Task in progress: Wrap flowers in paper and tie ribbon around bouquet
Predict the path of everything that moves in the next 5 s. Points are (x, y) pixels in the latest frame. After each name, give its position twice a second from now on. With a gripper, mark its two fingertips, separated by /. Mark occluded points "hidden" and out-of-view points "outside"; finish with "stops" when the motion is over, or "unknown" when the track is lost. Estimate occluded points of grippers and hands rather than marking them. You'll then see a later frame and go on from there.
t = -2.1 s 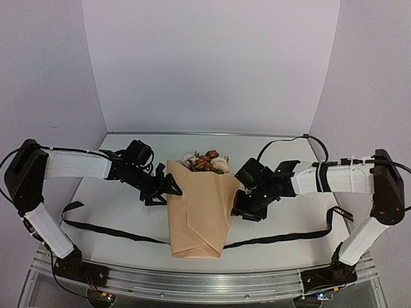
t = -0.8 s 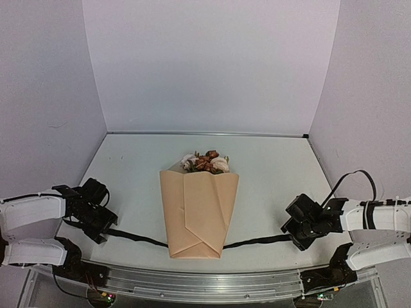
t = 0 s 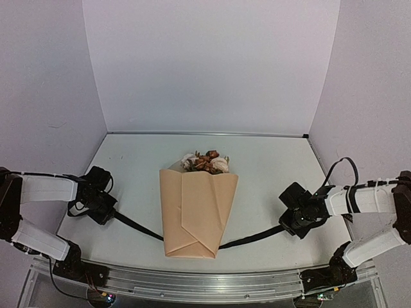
black ribbon with gold lettering: (206, 234) (205, 228) (205, 228) (205, 227) (205, 227) (205, 219) (205, 207) (203, 202) stops
left gripper: (115, 212)/(112, 216) (115, 201)/(112, 205) (117, 200)/(114, 203) (117, 199)/(115, 202) (118, 199)/(115, 202) (116, 197)/(113, 201) (114, 194)/(112, 197) (131, 182)/(129, 186) (179, 181)/(177, 186) (218, 192)/(215, 197) (219, 191)/(217, 195)
right gripper: (281, 224)/(285, 229) (276, 212)/(280, 216) (277, 206)/(285, 215) (284, 204)/(289, 209) (285, 201)/(288, 205) (291, 196)/(295, 199) (300, 188)/(303, 191) (288, 184)/(291, 187) (260, 179)/(263, 183) (244, 176)/(247, 179) (245, 175)/(248, 178)

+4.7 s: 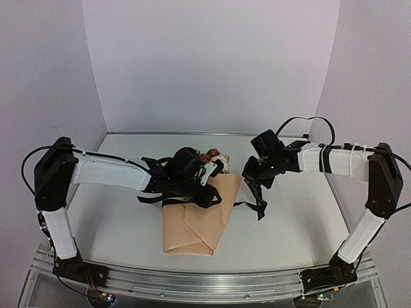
black ribbon with gold lettering: (204, 200) (201, 201) (199, 201) (199, 201) (199, 201) (203, 198) (210, 194) (220, 193) (225, 193) (222, 201) (215, 207)
left gripper: (222, 198)/(220, 202) (217, 185)/(215, 189) (191, 176)/(183, 184) (141, 186)/(124, 200) (134, 195)/(126, 201) (155, 165)/(152, 168) (193, 137)/(191, 140) (232, 133)/(231, 137) (258, 139)/(257, 142) (231, 171)/(229, 175) (192, 202)/(189, 206)
right gripper: (243, 175)/(246, 178) (247, 175)/(250, 178) (250, 176)/(254, 179) (250, 176)/(254, 180) (250, 176)/(254, 180) (254, 176)/(257, 179) (259, 177)/(262, 180) (263, 181)/(266, 184) (264, 178)/(267, 182) (257, 169)/(260, 172) (244, 166)/(247, 169)

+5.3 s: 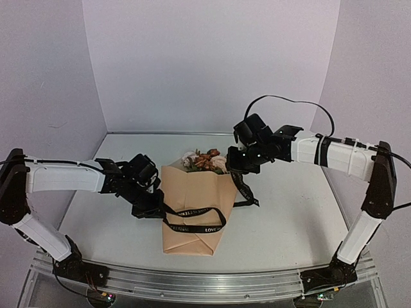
black ribbon with gold lettering: (207, 209) (207, 207) (205, 201) (213, 197) (214, 201) (210, 209) (206, 217) (205, 219) (205, 219) (205, 219) (202, 216)
left gripper: (166, 214)/(164, 218) (161, 201)/(159, 205) (166, 178)/(164, 181) (230, 174)/(228, 178) (233, 172)/(228, 177) (206, 168)/(198, 174) (178, 163)/(168, 172) (183, 183)/(171, 187) (197, 196)/(187, 198) (193, 200)/(187, 202) (175, 183)/(171, 185)
right gripper: (228, 169)/(231, 171) (227, 166)/(230, 168) (228, 158)/(231, 160) (235, 145)/(238, 149) (224, 155)/(228, 159) (205, 174)/(211, 178) (187, 194)/(194, 198) (206, 209)/(213, 216) (242, 215)/(256, 217) (256, 220)/(271, 221) (260, 223)/(271, 225)

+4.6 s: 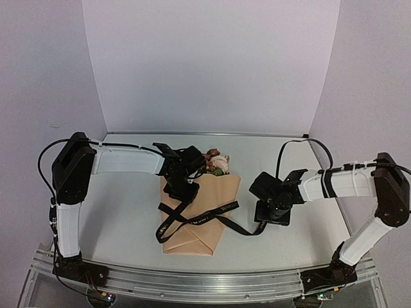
black ribbon with gold lettering: (205, 219) (202, 215) (200, 212) (199, 212) (195, 207) (195, 207) (194, 211) (190, 213) (186, 216) (184, 213) (183, 213)
left gripper: (190, 201)/(186, 203) (169, 177)/(166, 178) (157, 164)/(153, 165) (156, 164)/(153, 165) (151, 161)/(148, 162) (149, 158)/(146, 160) (147, 171)/(145, 173) (128, 193)/(125, 195) (137, 175)/(129, 182) (187, 171)/(179, 180) (199, 173)/(192, 182)
right gripper: (258, 221)/(272, 224) (261, 224)/(270, 226) (263, 226)/(269, 228) (262, 230)/(267, 231) (232, 192)/(236, 193) (222, 190)/(225, 192) (221, 195)/(225, 197) (219, 197)/(222, 199) (215, 197)/(219, 199) (200, 192)/(202, 196) (197, 192)/(200, 196)

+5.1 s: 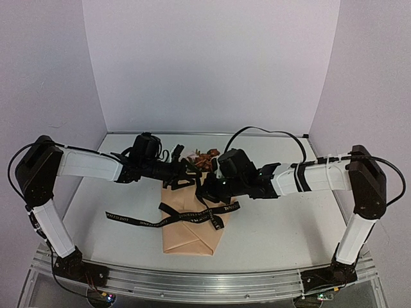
left gripper: (202, 174)/(195, 183) (201, 178)/(194, 188) (201, 181)/(195, 190) (202, 184)/(200, 188) (201, 187)/(198, 190) (199, 190)/(196, 193) (202, 193)/(199, 196) (205, 196)/(202, 198) (205, 196)/(202, 198) (215, 200)/(212, 203) (219, 200)/(208, 200)
right gripper: (196, 193)/(199, 196) (199, 193)/(201, 197) (200, 193)/(203, 197) (199, 194)/(202, 199) (209, 199)/(217, 206) (222, 205)/(235, 214) (225, 203)/(238, 213) (225, 202)/(237, 212) (230, 203)/(233, 208) (230, 195)/(233, 199) (230, 193)/(233, 197)

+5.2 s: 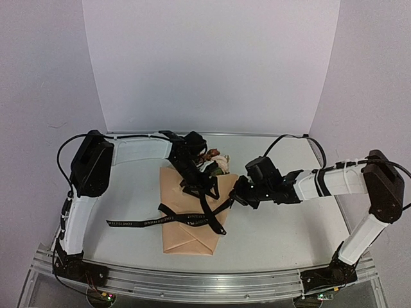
left gripper: (218, 198)/(202, 196) (207, 190)/(193, 190) (200, 180)/(191, 182) (207, 176)/(205, 179) (211, 173)/(207, 177) (208, 170)/(199, 175) (206, 171)/(196, 176) (213, 188)/(208, 191) (209, 190)/(204, 194) (210, 199)/(207, 203) (213, 205)/(209, 208)
right gripper: (229, 194)/(232, 198) (230, 197)/(233, 200) (229, 196)/(237, 201) (220, 181)/(228, 192) (215, 172)/(218, 184) (216, 174)/(219, 183) (217, 176)/(219, 183) (216, 183)/(218, 187) (210, 190)/(213, 193) (212, 200)/(215, 204) (212, 200)/(215, 204)

